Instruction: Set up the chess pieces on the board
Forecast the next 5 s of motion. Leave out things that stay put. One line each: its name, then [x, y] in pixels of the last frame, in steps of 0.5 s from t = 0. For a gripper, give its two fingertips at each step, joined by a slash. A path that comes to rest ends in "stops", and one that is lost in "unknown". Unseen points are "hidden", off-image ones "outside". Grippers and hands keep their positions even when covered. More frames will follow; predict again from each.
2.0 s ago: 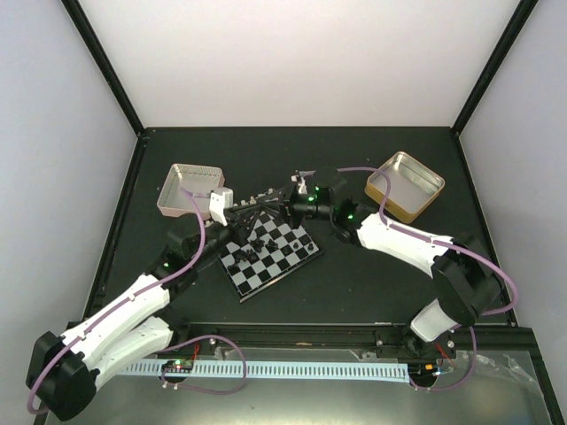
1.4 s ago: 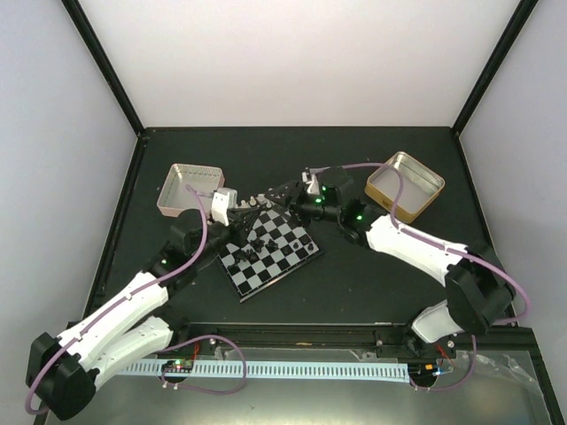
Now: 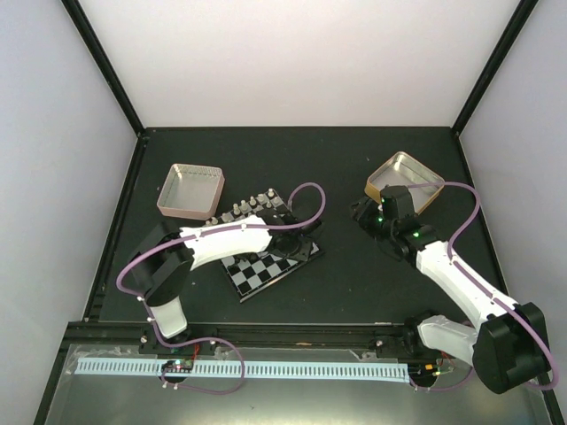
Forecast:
left gripper: [307, 249]/[301, 256] [307, 249]/[302, 256] [307, 249]/[302, 256] [307, 249]/[302, 256] [307, 248]/[302, 256] [308, 247]/[302, 256] [291, 239]/[286, 248] [241, 225]/[237, 235] [219, 222]/[215, 234] stops
right gripper: [352, 205]/[355, 218] [352, 205]/[355, 218] [352, 205]/[356, 218] [353, 205]/[356, 218] [353, 205]/[356, 218] [352, 204]/[356, 217] [337, 203]/[341, 216] [291, 218]/[295, 229] [268, 237]/[273, 246] stops

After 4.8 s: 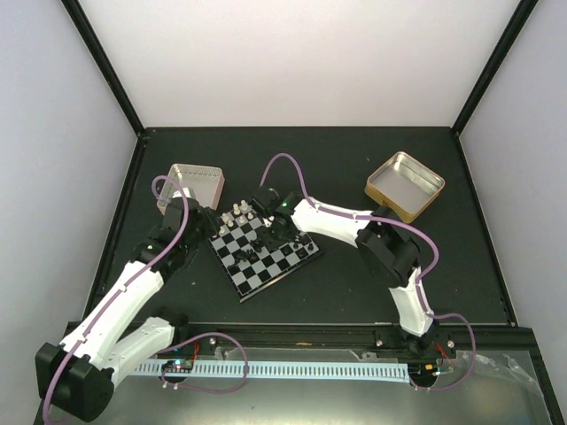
black pawn: [272, 244] [272, 244] [272, 244] hidden hidden hidden hidden [276, 256] stops
right gripper: [265, 239]/[271, 246] [265, 239]/[271, 246] [269, 236]/[274, 242] [272, 252]/[277, 257] [269, 256]/[274, 260] [270, 256]/[275, 260] [268, 254]/[275, 259] [264, 241]/[270, 248] [259, 241]/[264, 248] stops

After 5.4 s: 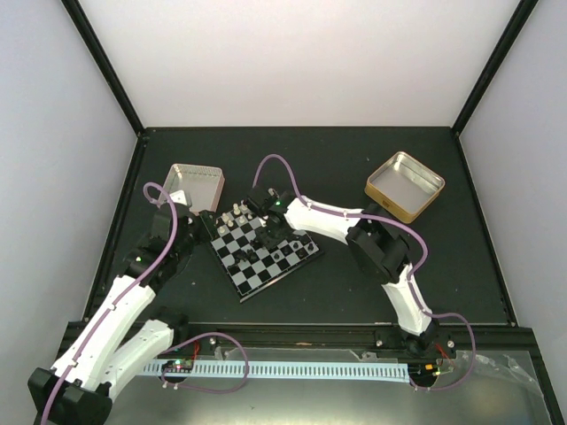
black chess piece: [260, 243] [261, 236] [264, 225] [261, 221] [260, 220] [257, 219] [255, 218] hidden hidden hidden hidden
left gripper: [214, 217]/[215, 236] [222, 215]/[222, 234] [246, 211]/[244, 223] [259, 213]/[257, 220] [260, 215]/[260, 220] [258, 215]/[257, 219] [263, 223]/[262, 228] [282, 244]/[279, 250] [293, 252]/[289, 258] [296, 257]/[291, 262] [296, 257]/[291, 262]
right gripper: [257, 240]/[260, 244] [260, 233]/[263, 238] [263, 222]/[263, 228] [260, 220]/[260, 225] [258, 218]/[260, 227] [270, 213]/[274, 225] [297, 205]/[299, 222] [337, 196]/[332, 219] [342, 196]/[337, 219] stops

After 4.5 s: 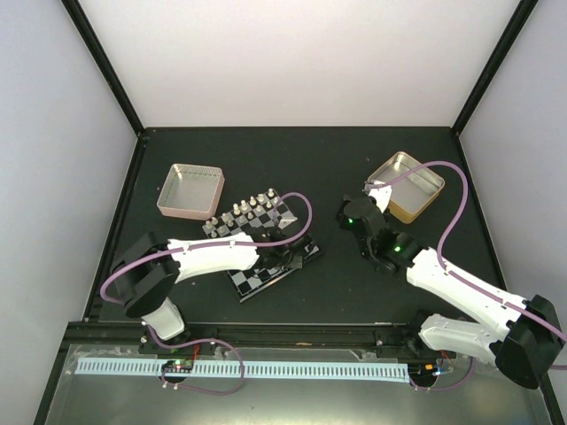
left gripper: [296, 257]/[291, 262] [296, 257]/[291, 262] [296, 257]/[291, 262] [296, 256]/[291, 263] [297, 256]/[292, 263] [296, 252]/[290, 260] [274, 240]/[269, 249] [222, 225]/[218, 237] [218, 229]/[214, 242] stops
right gripper: [344, 197]/[338, 219] [344, 197]/[338, 219] [343, 197]/[337, 219] [343, 197]/[337, 219] [343, 197]/[337, 219] [335, 197]/[331, 219] [303, 208]/[304, 225] [257, 234]/[264, 246] [253, 242]/[260, 250] stops

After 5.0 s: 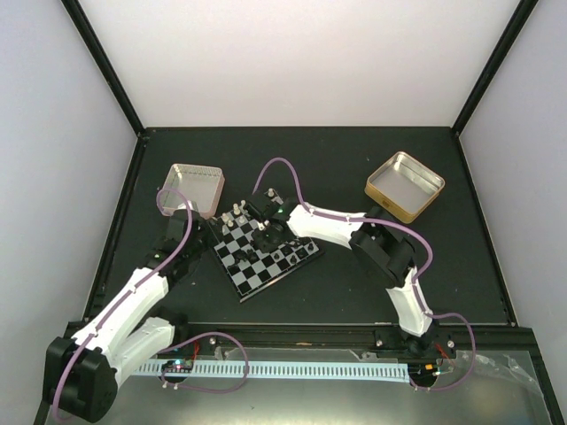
tall black chess piece: [257, 246] [263, 232] [267, 222] [266, 218] [265, 218] [265, 218] [259, 221] hidden hidden hidden hidden
left gripper: [218, 229]/[214, 242] [236, 213]/[231, 226] [254, 206]/[249, 217] [266, 209]/[262, 217] [268, 213]/[266, 217] [268, 216]/[267, 219] [261, 219]/[260, 223] [266, 242]/[263, 248] [283, 259]/[278, 265] stops
right gripper: [254, 243]/[259, 248] [261, 229]/[264, 234] [265, 220]/[266, 225] [263, 219]/[264, 224] [260, 222]/[261, 228] [257, 228]/[260, 234] [269, 228]/[272, 235] [306, 207]/[307, 228] [318, 217]/[319, 237] stops

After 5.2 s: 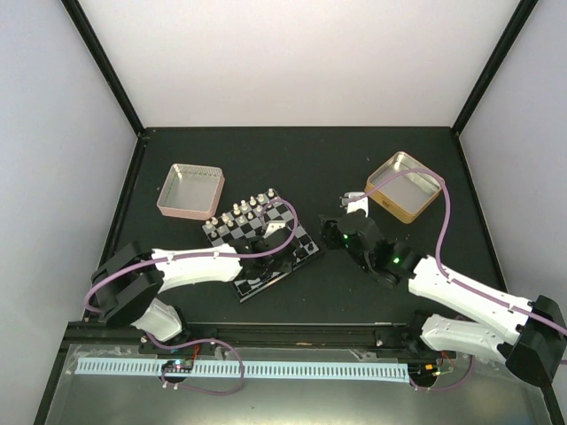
black chess piece: hidden hidden hidden hidden [257, 240] [257, 240] [257, 240] hidden hidden [267, 227] [264, 216]
left gripper: [286, 262]/[282, 267] [288, 261]/[282, 268] [287, 259]/[281, 267] [256, 248]/[251, 257] [223, 242]/[219, 253] [221, 240]/[217, 253] [222, 239]/[220, 253] [226, 237]/[226, 253] [232, 235]/[233, 252] [246, 221]/[245, 250] [254, 206]/[253, 217]
right gripper: [321, 217]/[322, 237] [320, 217]/[321, 237] [317, 218]/[319, 237] [283, 219]/[288, 235] [259, 232]/[266, 242] [253, 237]/[260, 243] [254, 238]/[259, 243] [259, 239]/[263, 245] [266, 241]/[270, 247] [265, 224]/[267, 229] [263, 214]/[264, 220]

